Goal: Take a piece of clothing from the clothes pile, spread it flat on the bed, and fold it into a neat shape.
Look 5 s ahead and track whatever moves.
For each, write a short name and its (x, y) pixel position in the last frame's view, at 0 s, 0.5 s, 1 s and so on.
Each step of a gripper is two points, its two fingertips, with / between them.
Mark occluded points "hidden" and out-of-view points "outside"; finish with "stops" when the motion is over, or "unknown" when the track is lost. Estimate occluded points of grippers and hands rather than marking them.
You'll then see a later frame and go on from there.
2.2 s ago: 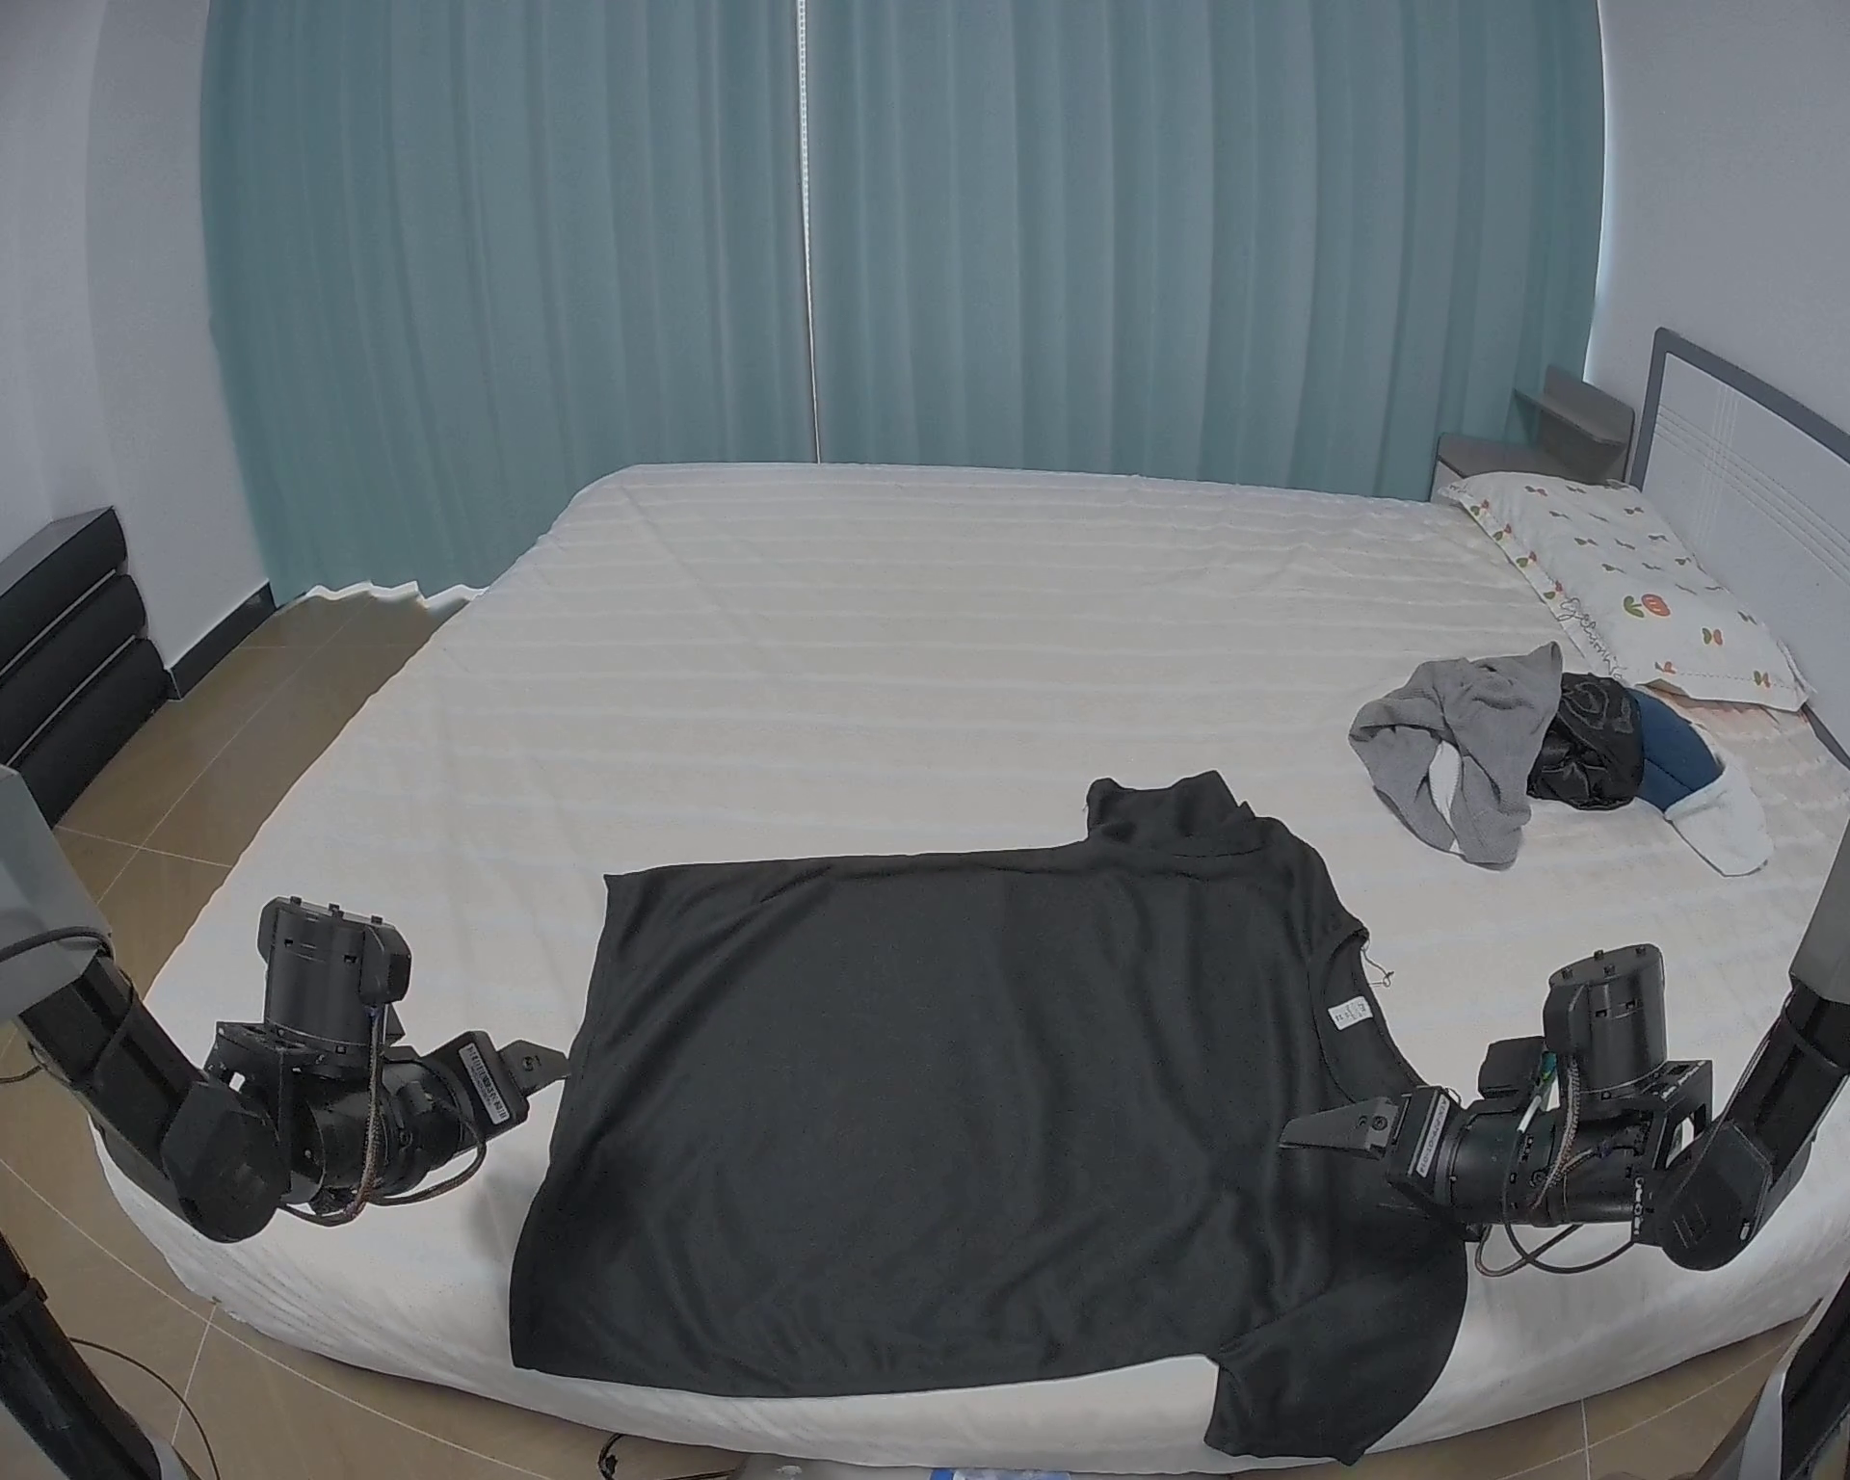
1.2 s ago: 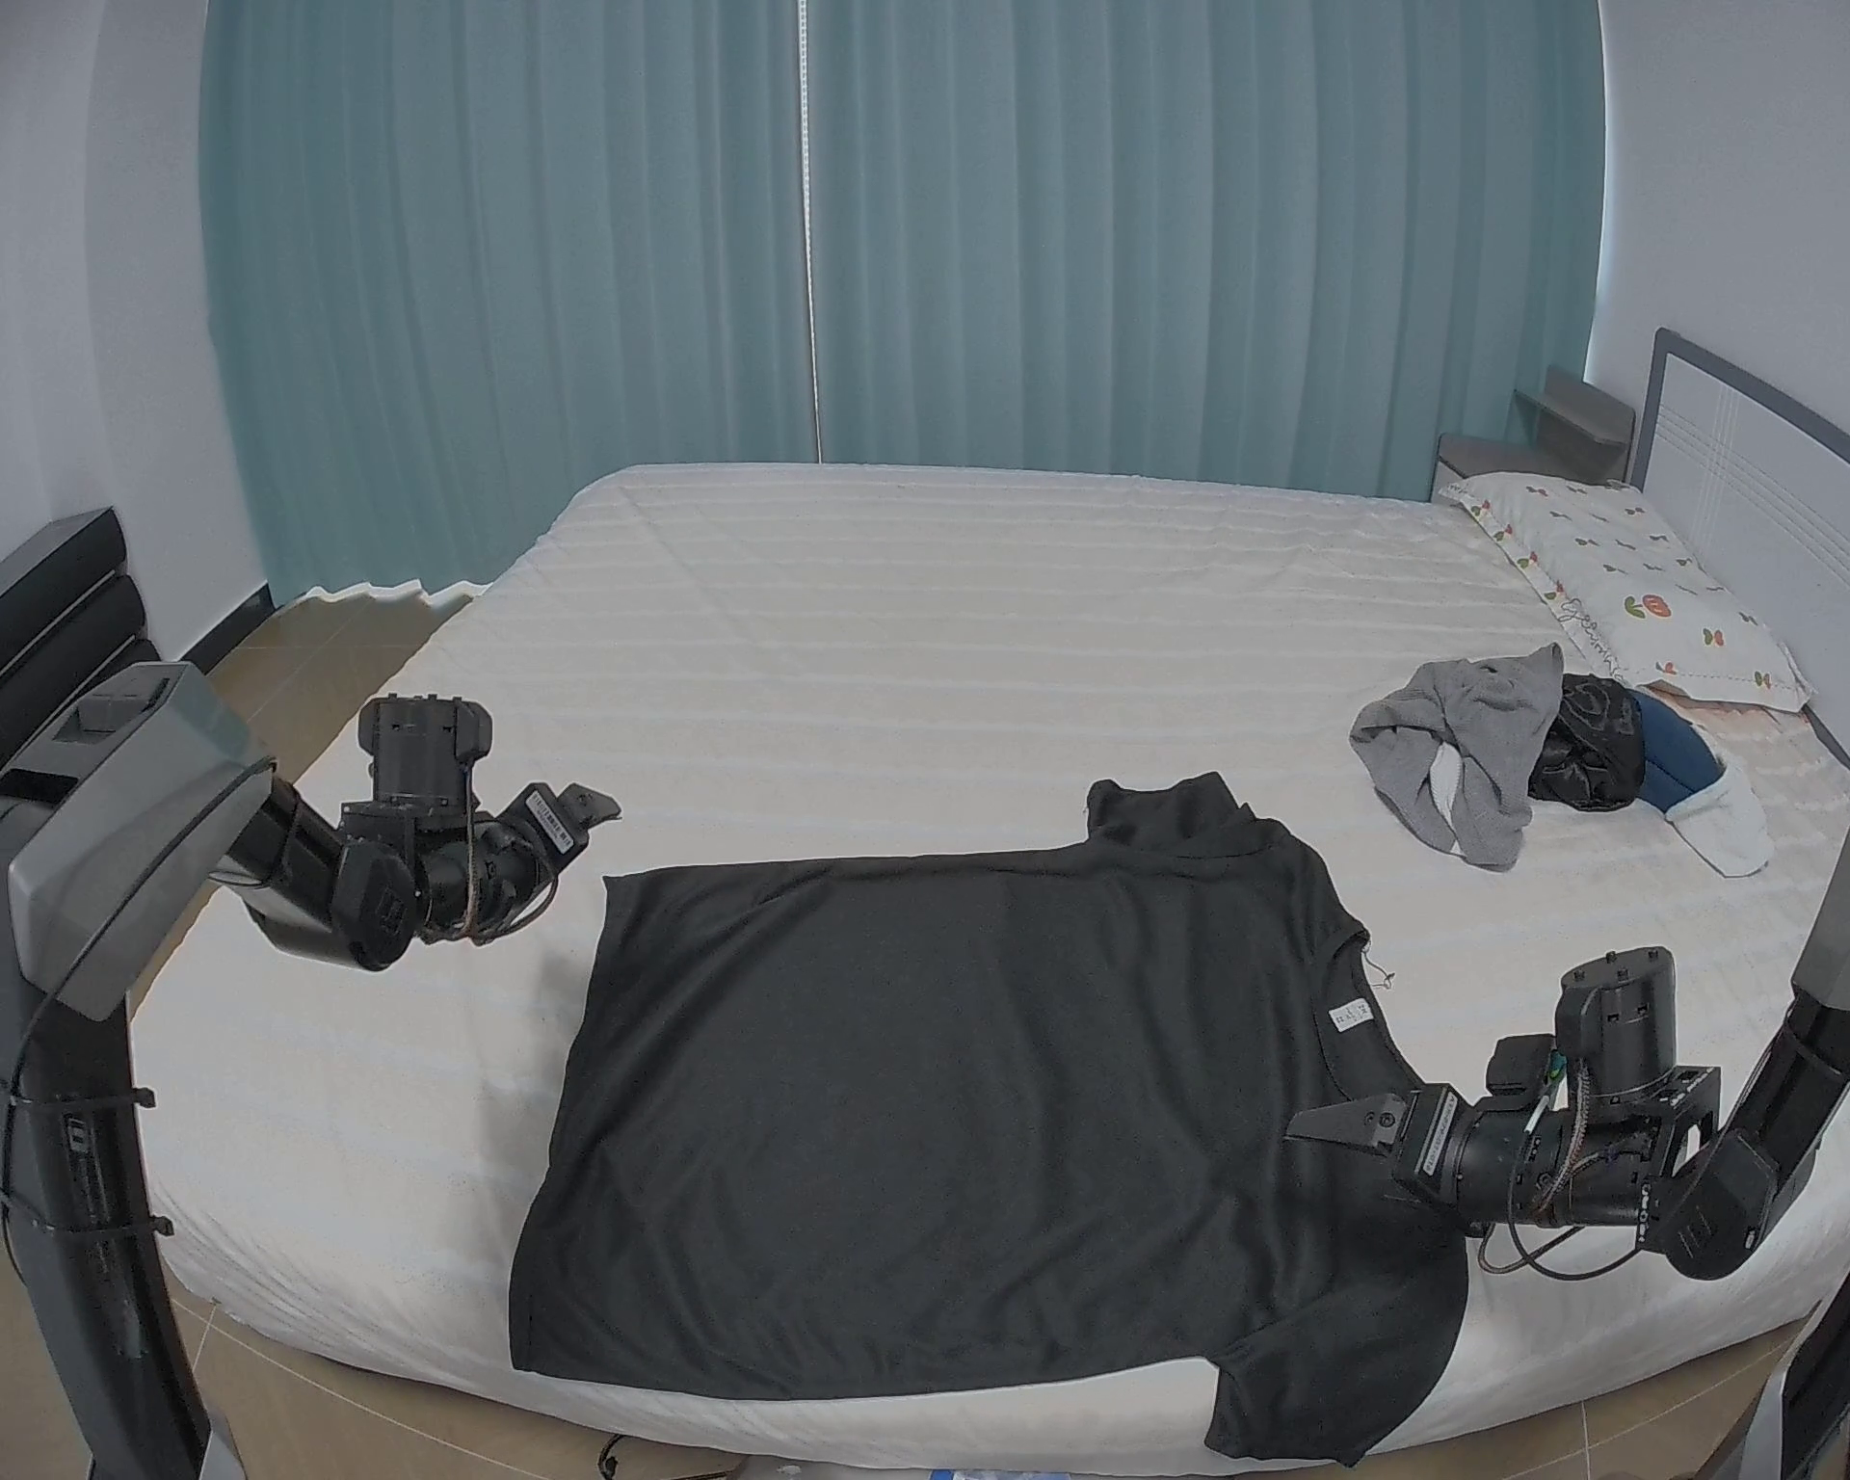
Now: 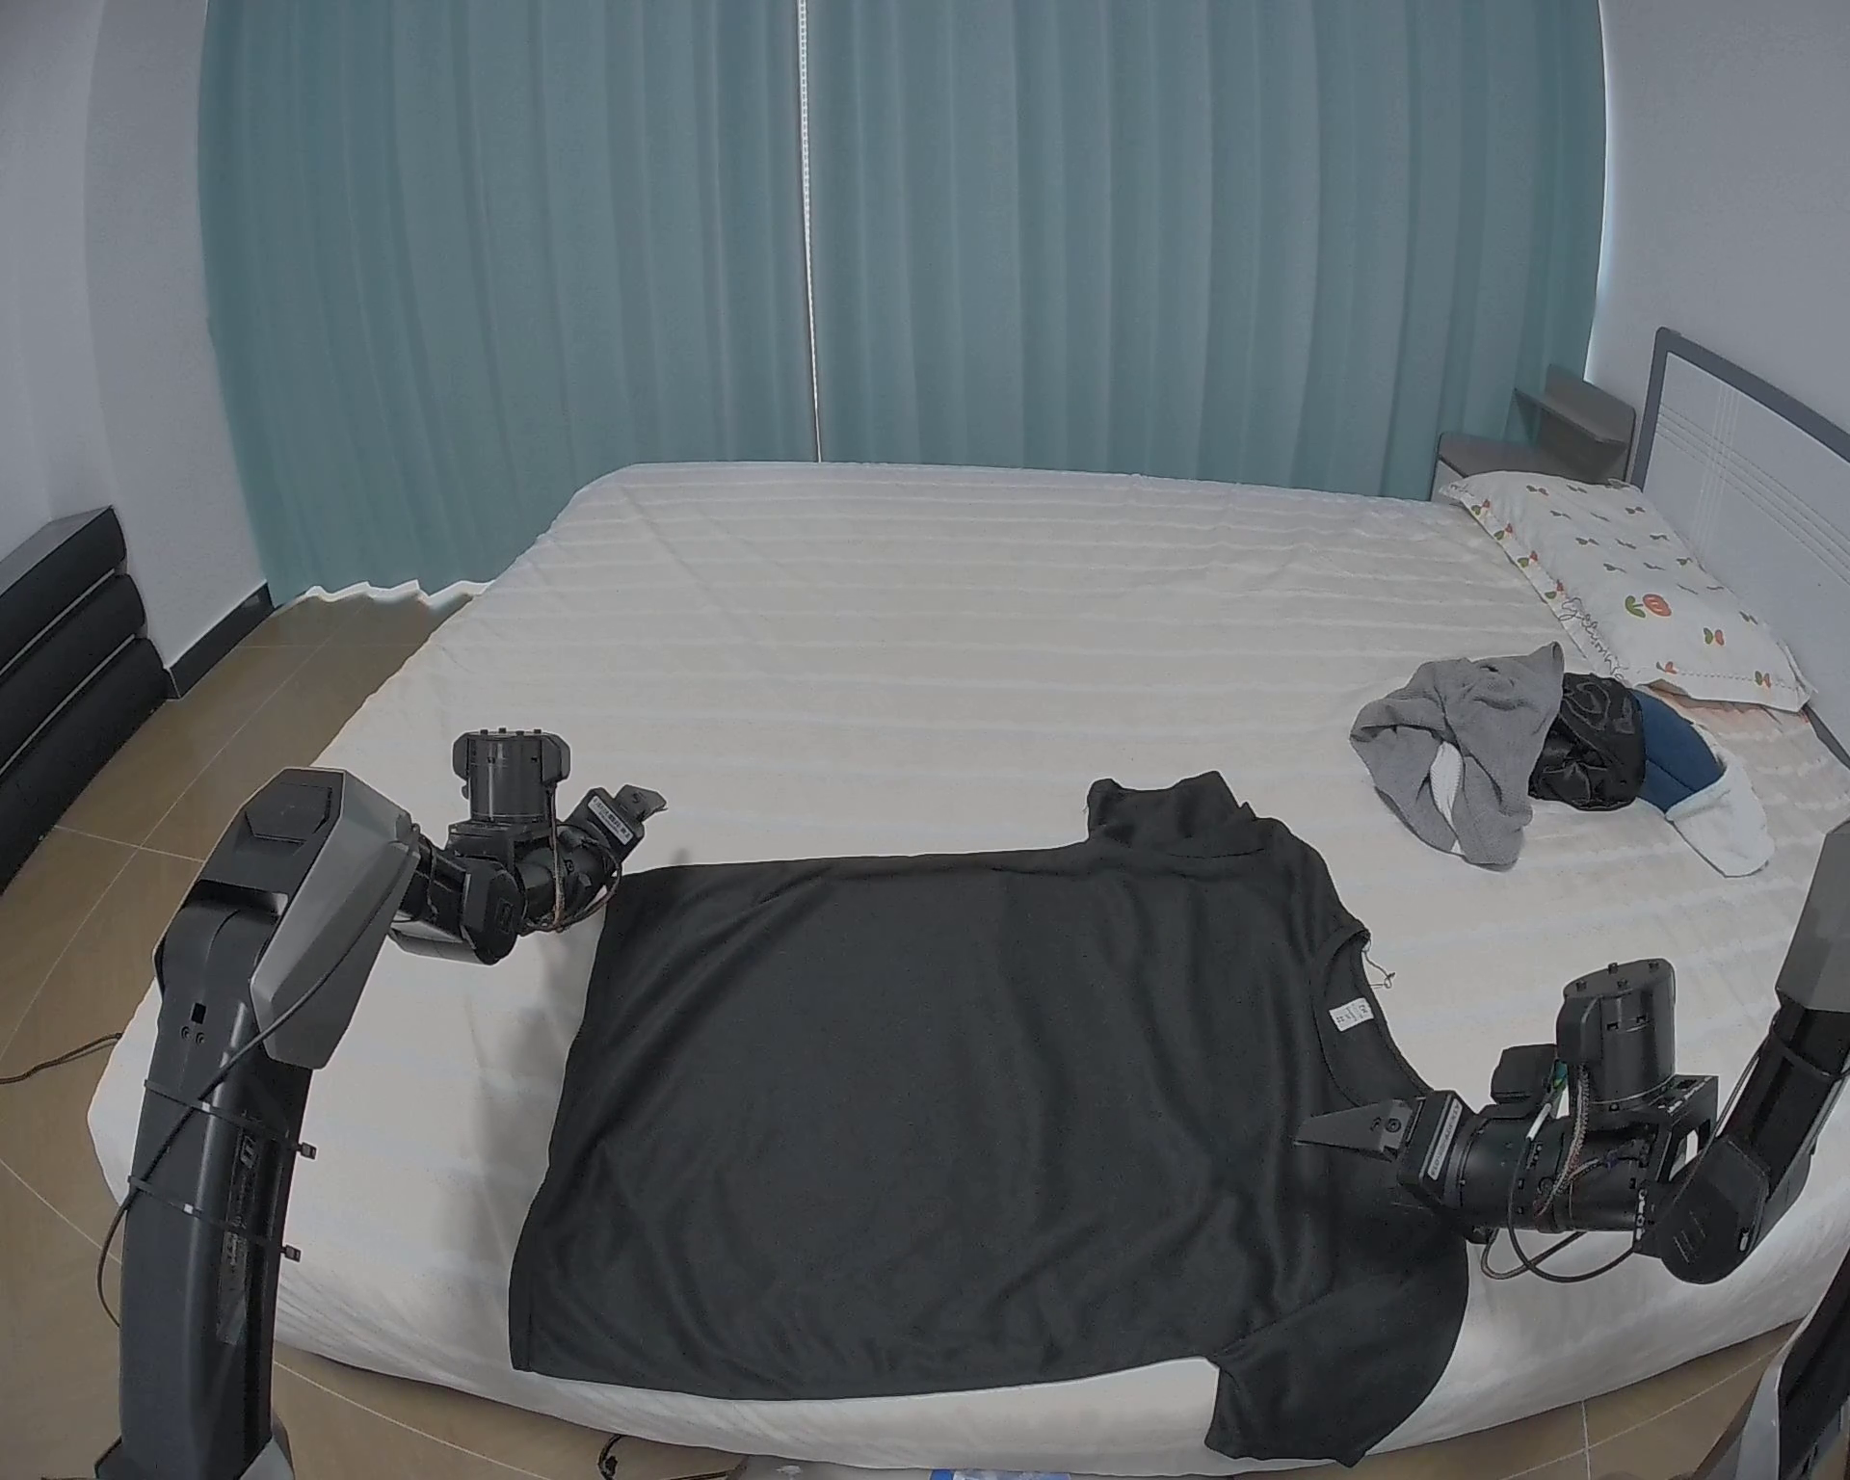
black T-shirt: (997, 1116) (997, 1116) (997, 1116) (997, 1116) (997, 1116) (996, 1112) (994, 1110) (993, 1101) (991, 1087) stops
robot's left gripper: (594, 887)/(659, 810) (602, 827)/(606, 822) (585, 819)/(588, 815) (574, 884)/(634, 802) (608, 904)/(660, 837) (616, 830)/(619, 825) (612, 818)/(615, 813) (609, 811)/(612, 807) (575, 774)/(578, 770) (569, 781)/(572, 776) (551, 841)/(609, 759)
robot's right gripper: (1307, 1118)/(1384, 1179) (1326, 1074)/(1398, 1140) (1336, 972)/(1404, 1042) (1310, 897)/(1382, 968) (1283, 856)/(1355, 921) (1279, 816)/(1351, 875) (1265, 810)/(1339, 863) (1304, 838)/(1310, 842) (1321, 798)/(1325, 801) (1323, 788)/(1328, 791) (1293, 786)/(1365, 842)

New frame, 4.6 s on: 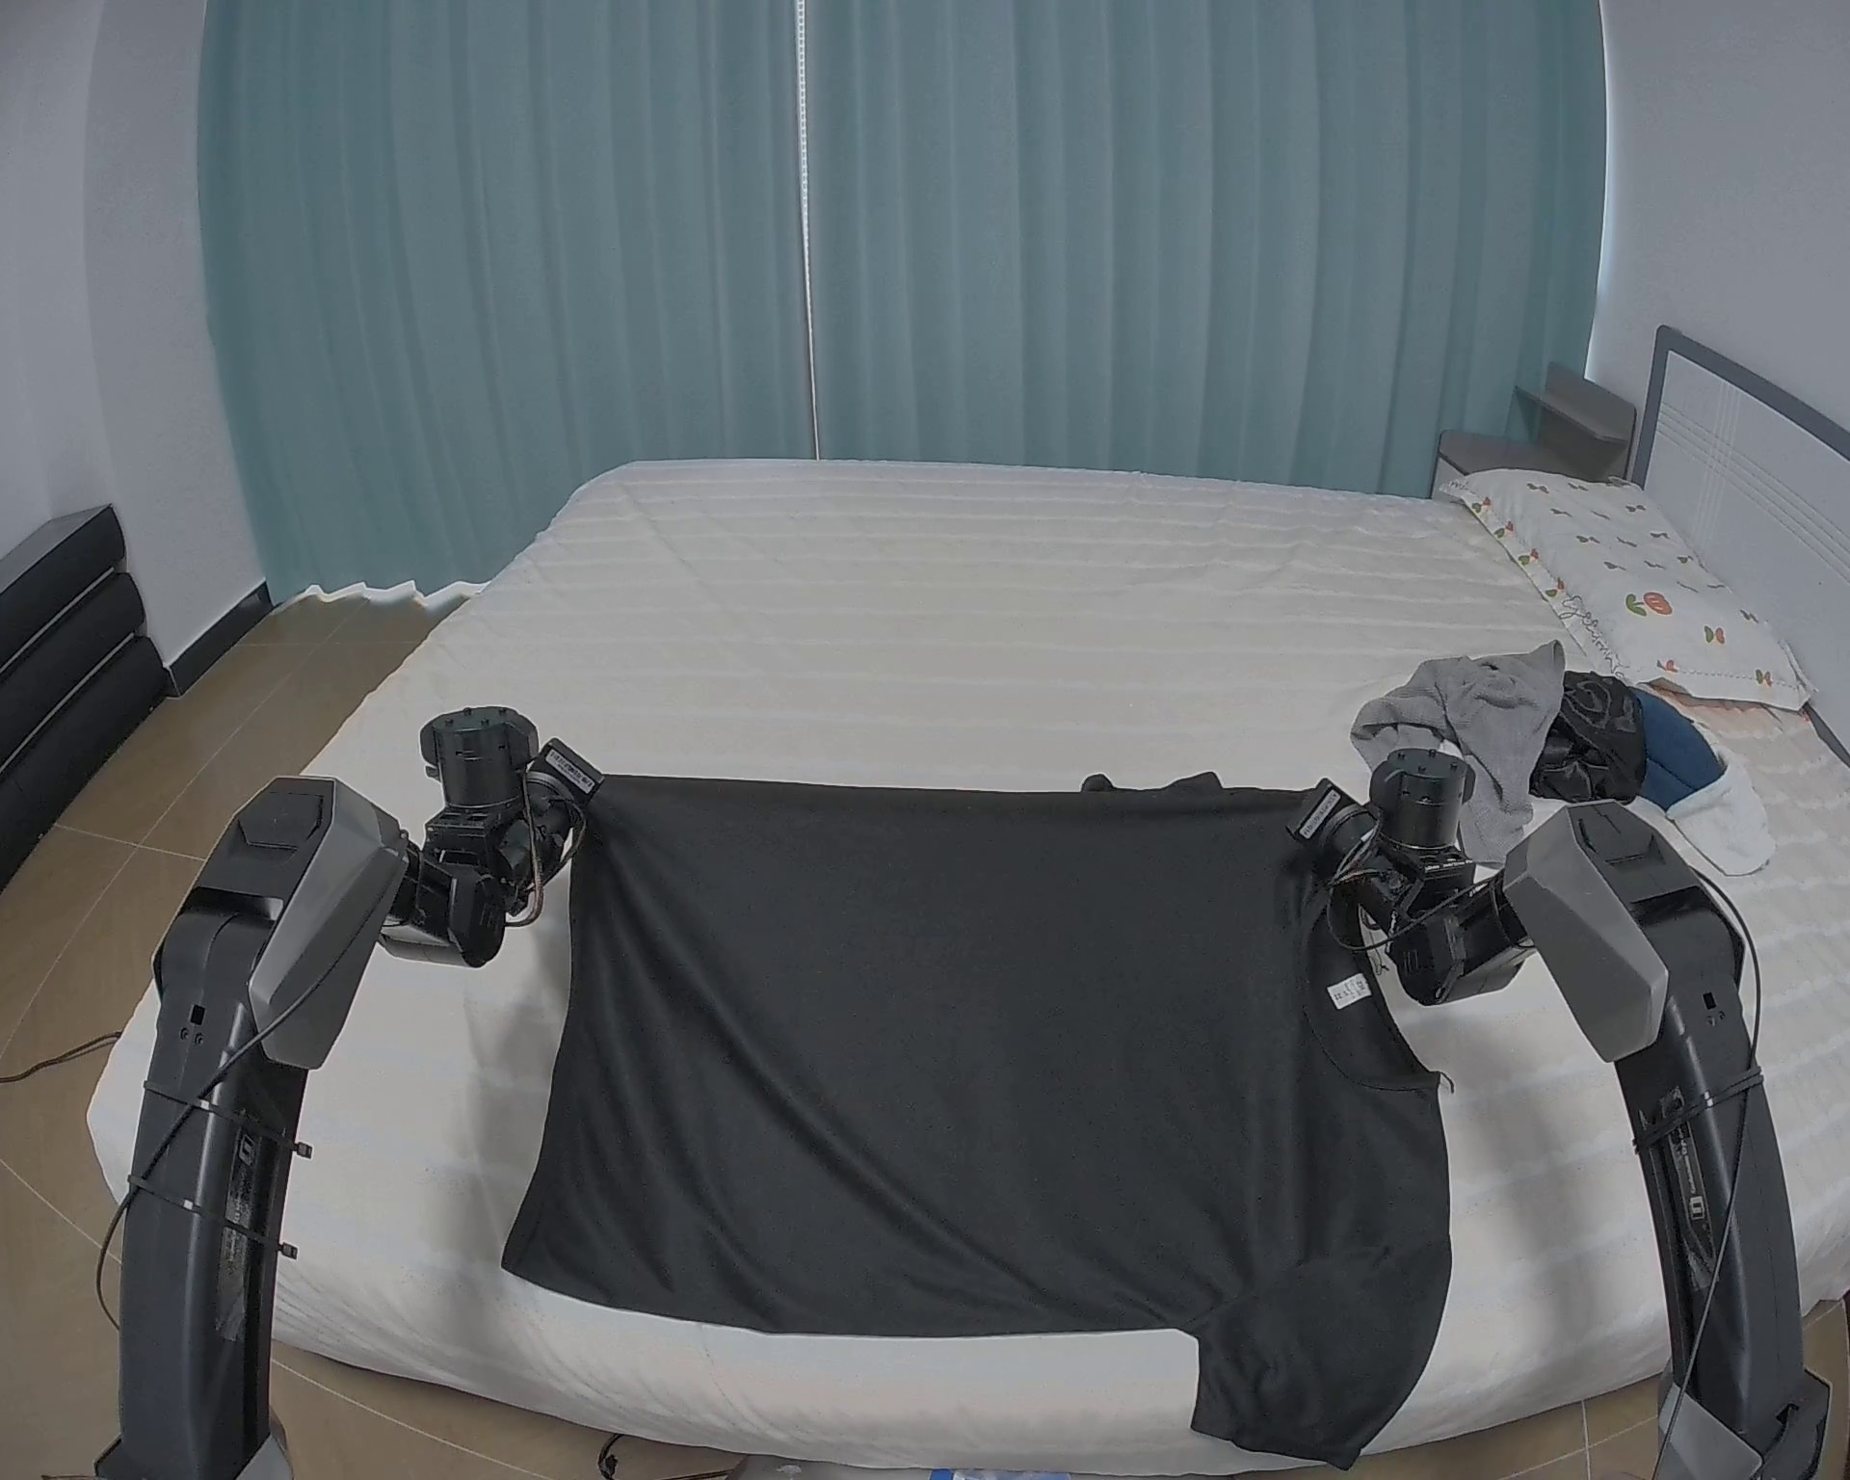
black T-shirt: (989, 1070) (989, 1074) (989, 1078) (989, 1072) (989, 1049) (989, 1026) (989, 997) (989, 974) stops
robot's left gripper: (568, 786)/(573, 778) (548, 848)/(607, 765) (518, 898)/(573, 799) (484, 1034)/(542, 916) (502, 1071)/(564, 954) (508, 1121)/(574, 1015) (522, 1157)/(591, 1058) (549, 1134)/(632, 1052) (583, 1126)/(588, 1122) (547, 1161)/(552, 1158) (538, 1166)/(544, 1163)
robot's right gripper: (1321, 790)/(1329, 796) (1301, 789)/(1373, 846) (1344, 867)/(1418, 930) (1398, 939)/(1464, 1024) (1384, 993)/(1446, 1078) (1384, 1003)/(1447, 1088) (1382, 1021)/(1446, 1104) (1379, 1026)/(1442, 1109) (1375, 1064)/(1445, 1135) (1351, 1110)/(1427, 1161) (1336, 1117)/(1408, 1168)

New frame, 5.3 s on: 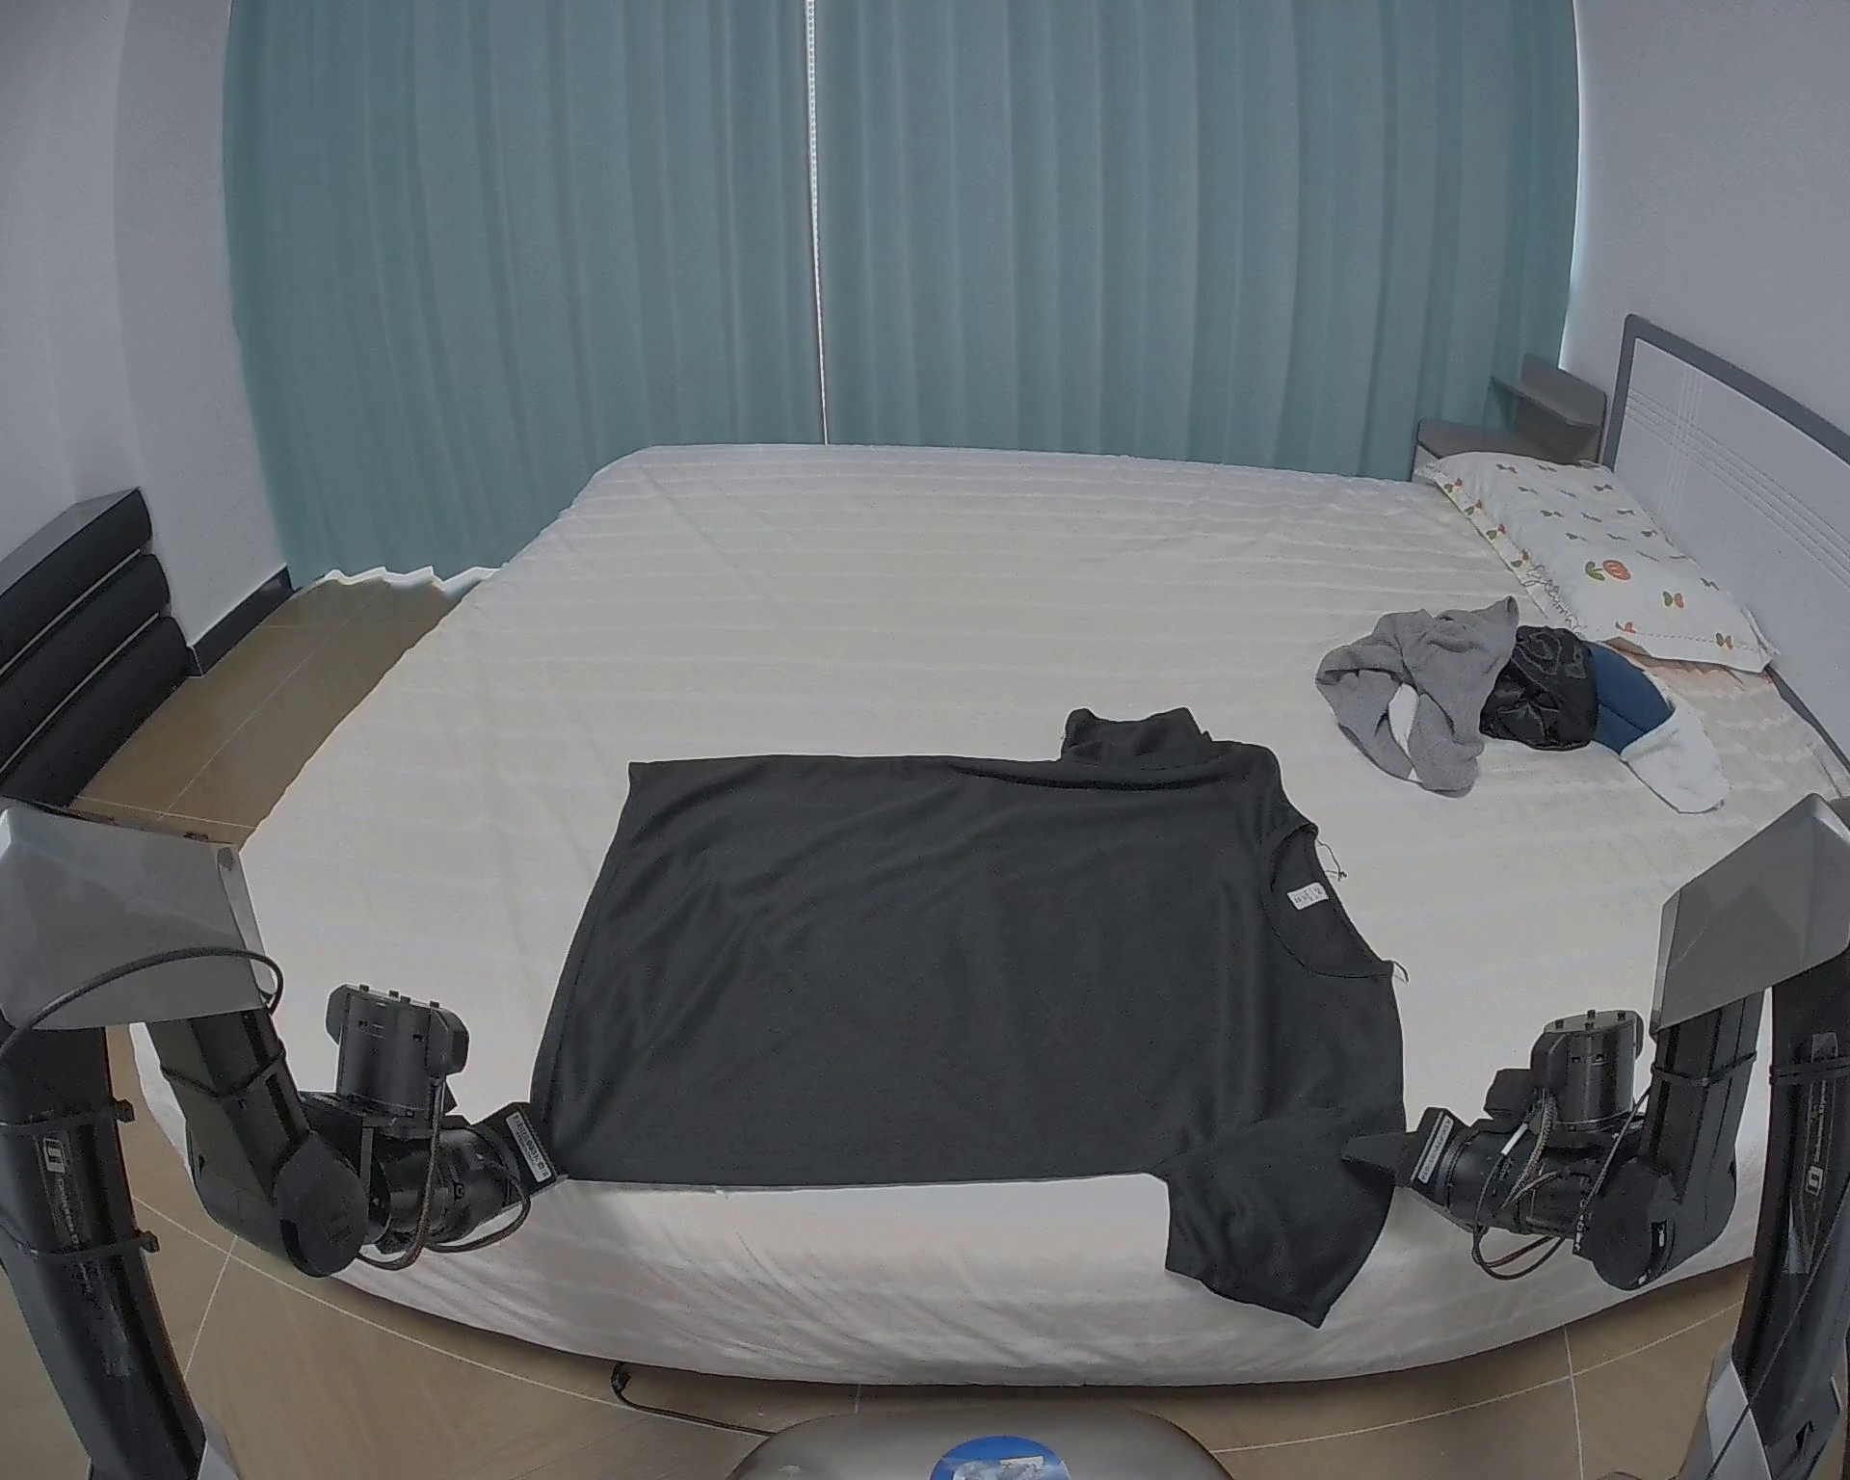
robot's left gripper: (539, 1166)/(544, 1163) (542, 1167)/(548, 1164) (534, 1170)/(540, 1167) (508, 1158)/(514, 1156) (523, 1148)/(529, 1145) (525, 1145)/(530, 1142) (519, 1167)/(525, 1164) (520, 1177)/(529, 1172) (493, 1186)/(589, 1134) (505, 1165)/(600, 1156) (539, 1155)/(608, 1142)
robot's right gripper: (1360, 1141)/(1381, 1156) (1393, 1166)/(1397, 1168) (1422, 1168)/(1427, 1170) (1442, 1146)/(1446, 1148) (1409, 1115)/(1413, 1117) (1385, 1125)/(1405, 1137) (1373, 1083)/(1437, 1137) stops

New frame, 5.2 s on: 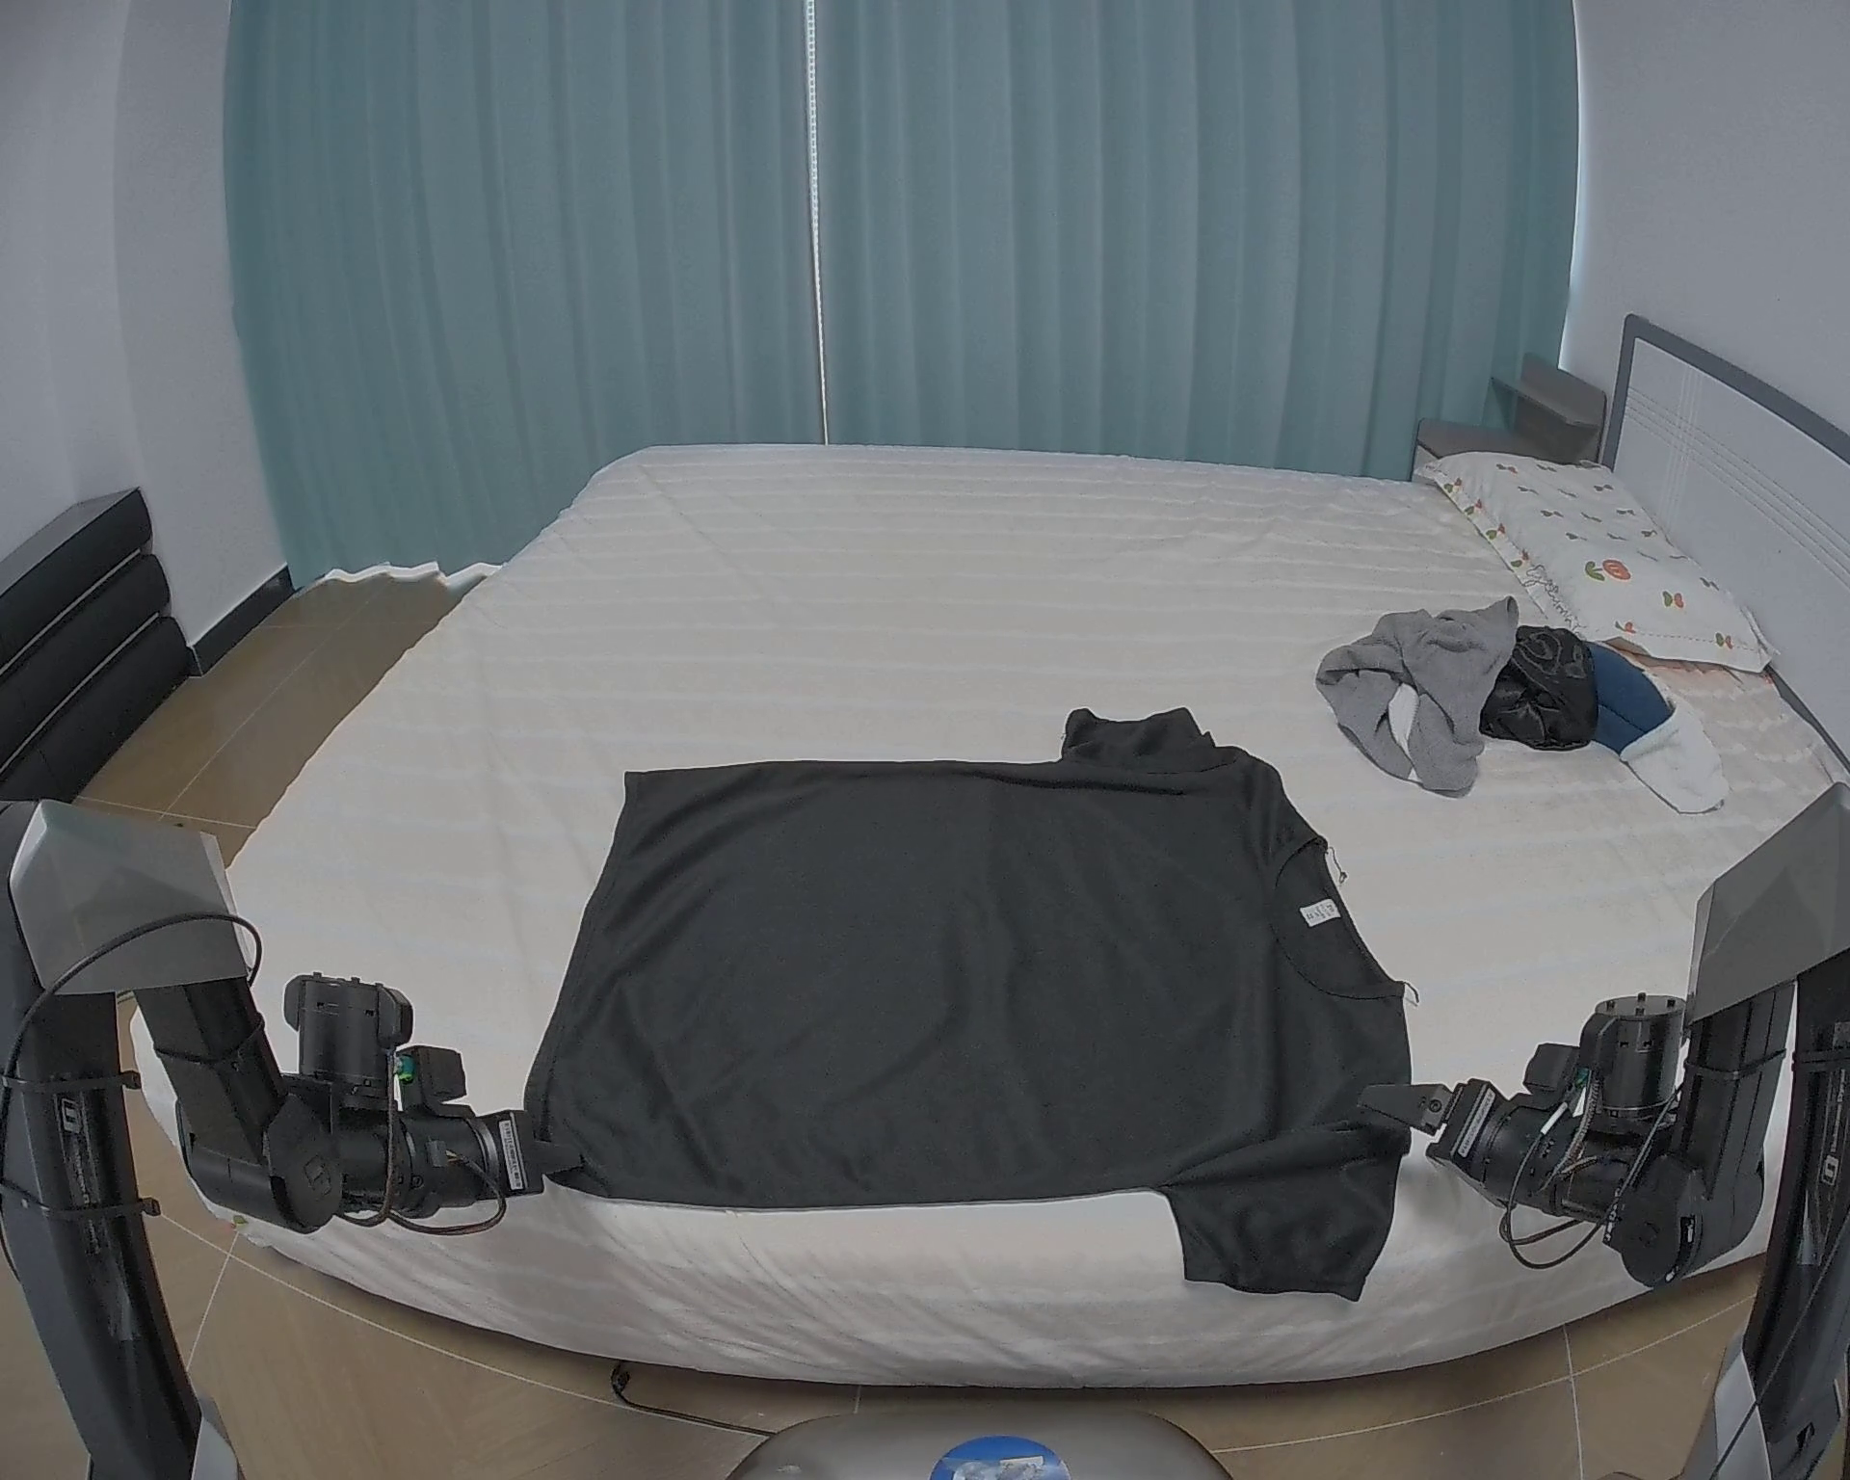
robot's left gripper: (562, 1162)/(571, 1160) (545, 1164)/(551, 1163) (538, 1149)/(544, 1147) (534, 1144)/(540, 1143) (534, 1145)/(540, 1143) (534, 1148)/(540, 1146) (534, 1151)/(540, 1149) (534, 1152)/(541, 1150) (524, 1147)/(531, 1146) (505, 1145)/(512, 1143) (492, 1184)/(499, 1185)
robot's right gripper: (1372, 1084)/(1436, 1137) (1351, 1100)/(1418, 1149) (1342, 1068)/(1405, 1118) (1379, 1033)/(1383, 1037) (1364, 993)/(1370, 998) (1366, 999)/(1425, 1048) (1310, 1109)/(1375, 1144) (1322, 1117)/(1348, 1130) (1364, 1153)/(1368, 1155) (1399, 1206)/(1403, 1207) (1411, 1233)/(1414, 1234)

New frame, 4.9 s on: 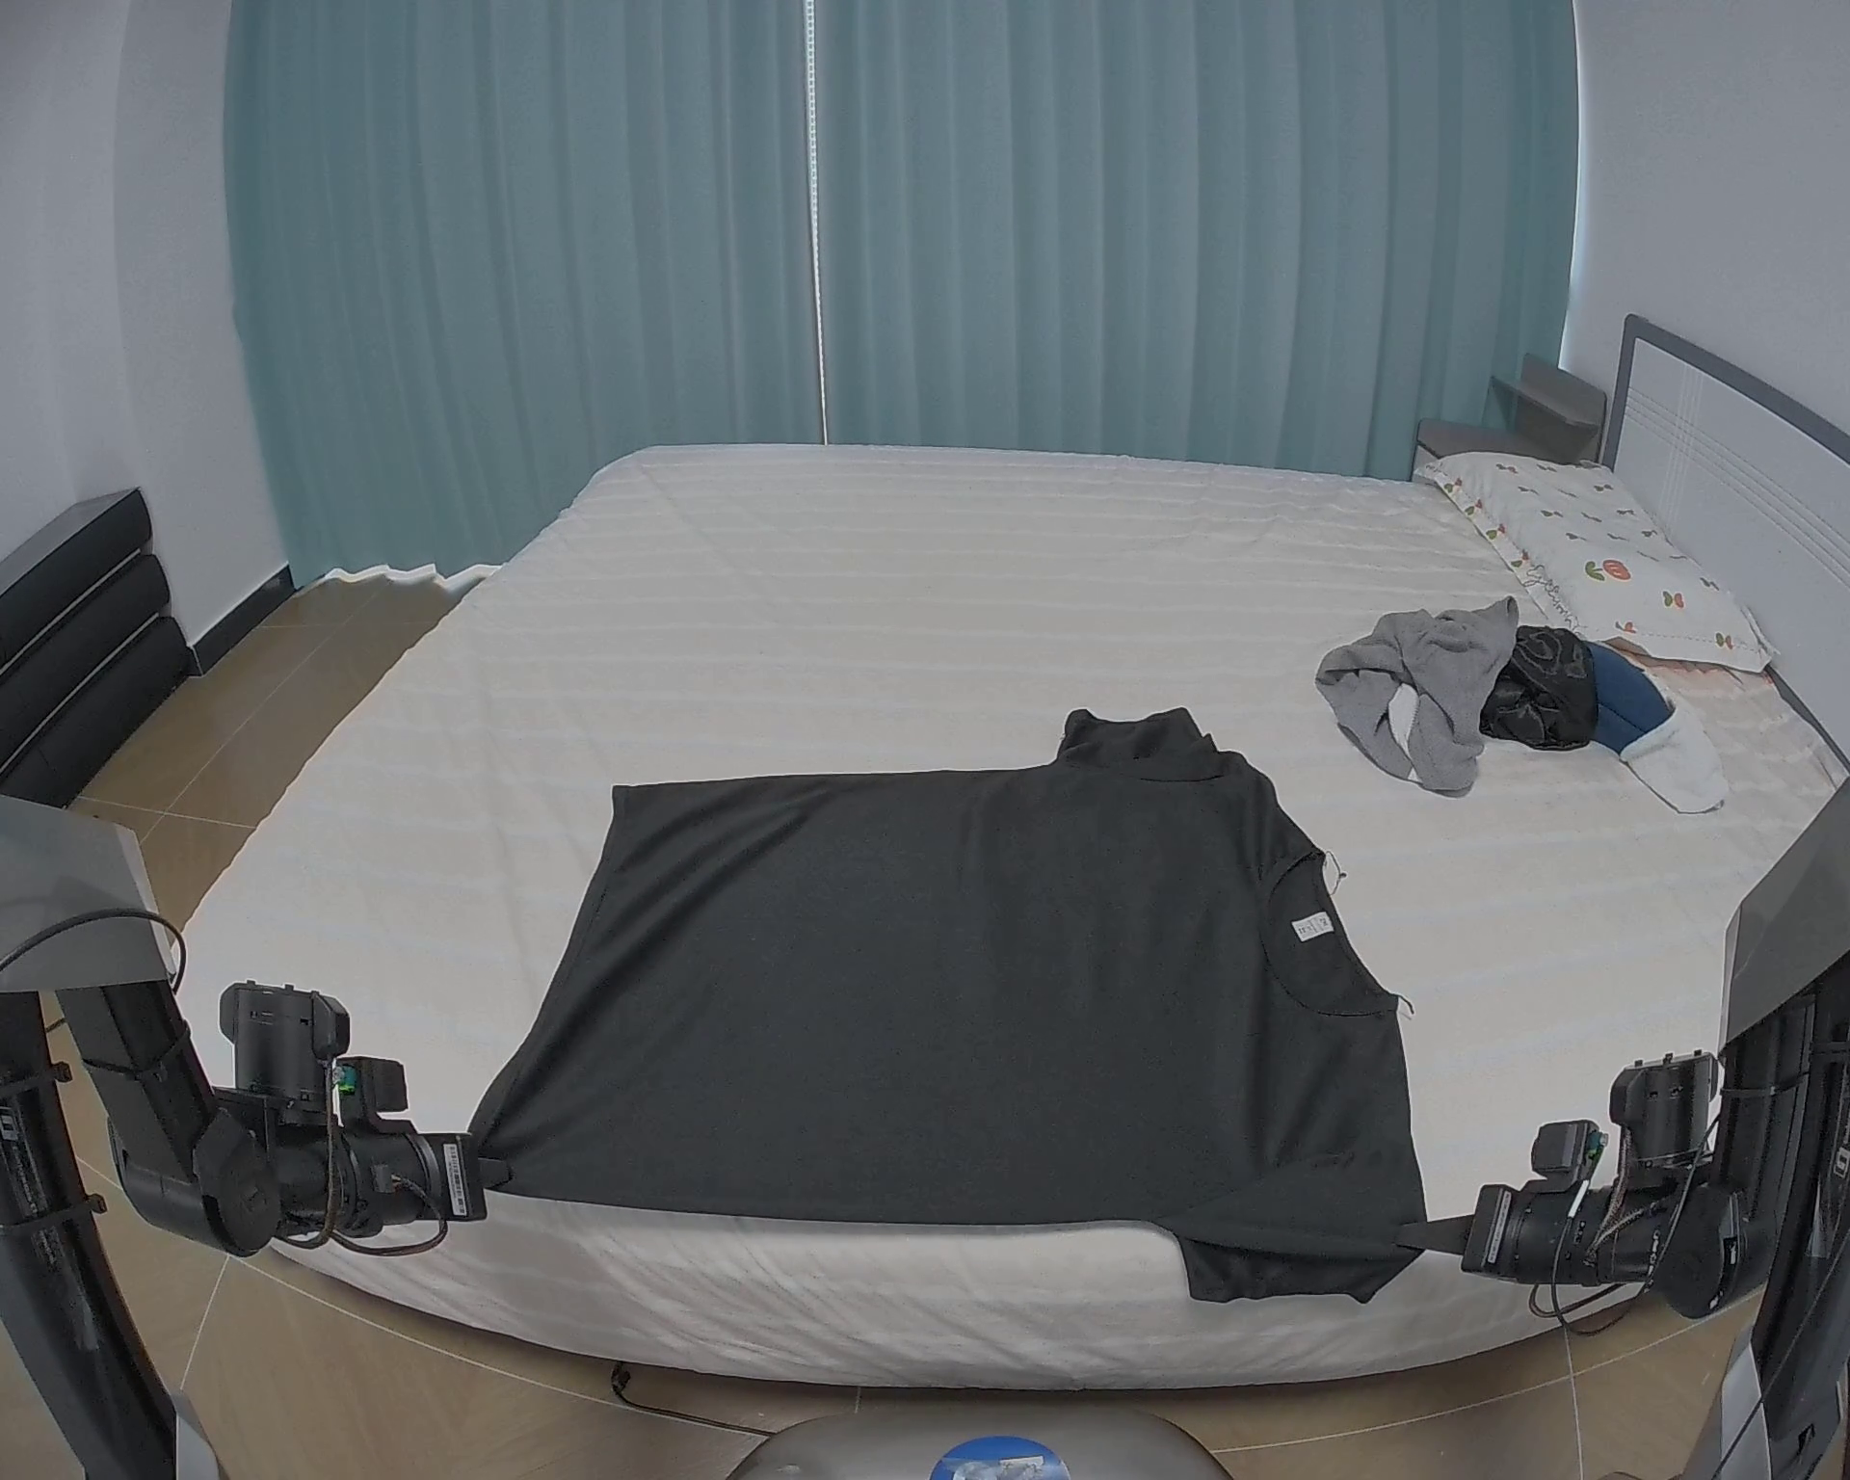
black T-shirt: (980, 1006) (980, 1032) (983, 1020) (986, 1007) (988, 991) (982, 978) stops
robot's left gripper: (493, 1174)/(500, 1174) (481, 1210)/(489, 1211) (465, 1242)/(473, 1245) (459, 1222)/(467, 1225) (468, 1049)/(475, 1046) (484, 991)/(491, 988) (497, 1004)/(504, 1000) (514, 1005)/(521, 1002) (533, 993)/(540, 988) (500, 1008)/(578, 930) (474, 995)/(539, 902)
robot's right gripper: (1407, 1227)/(1411, 1228) (1423, 1259)/(1426, 1259) (1438, 1272)/(1442, 1272) (1451, 1212)/(1455, 1212) (1452, 1074)/(1456, 1075) (1422, 1020)/(1426, 1021) (1420, 977)/(1424, 979) (1399, 979)/(1404, 980) (1376, 968)/(1385, 971) (1328, 941)/(1398, 993) (1334, 929)/(1381, 1020)

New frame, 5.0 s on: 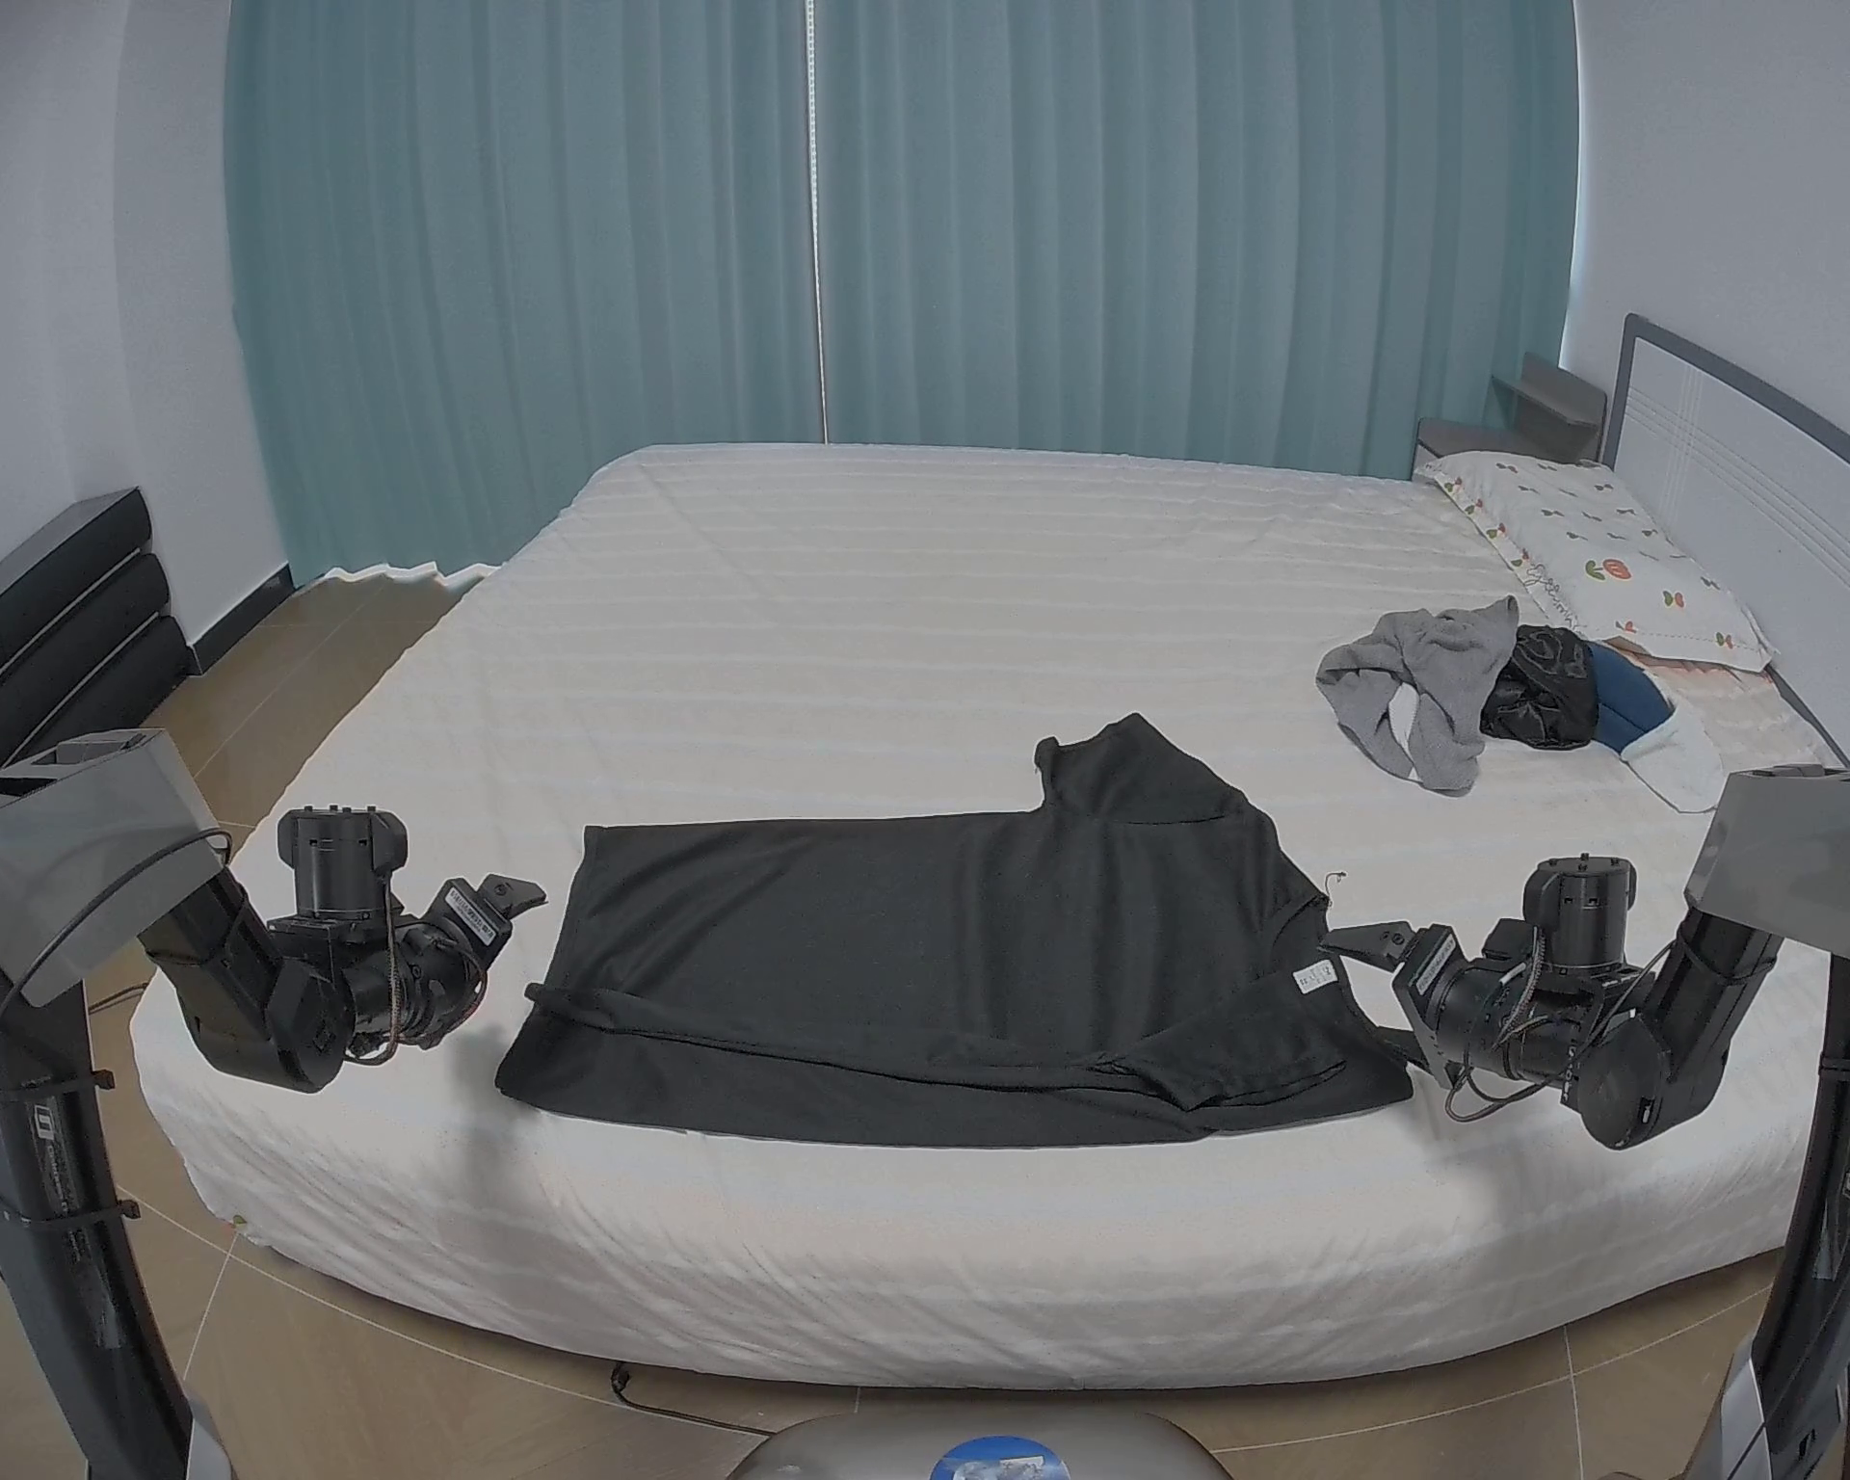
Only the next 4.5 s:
black T-shirt: (974, 968) (974, 1000) stops
robot's left gripper: (474, 995)/(539, 902) (467, 1012)/(531, 918) (472, 1019)/(535, 925) (477, 1023)/(540, 930) (477, 1021)/(541, 928) (476, 1020)/(540, 926) (489, 1032)/(556, 939) (536, 1044)/(610, 955) (565, 998)/(571, 991) (532, 992)/(537, 987)
robot's right gripper: (1334, 929)/(1381, 1020) (1339, 929)/(1385, 1018) (1287, 952)/(1359, 1006) (1255, 961)/(1330, 1001) (1227, 985)/(1304, 1012) (1282, 992)/(1286, 994) (1332, 972)/(1336, 974) (1330, 980)/(1334, 981) (1329, 978)/(1333, 980) (1333, 961)/(1337, 963)

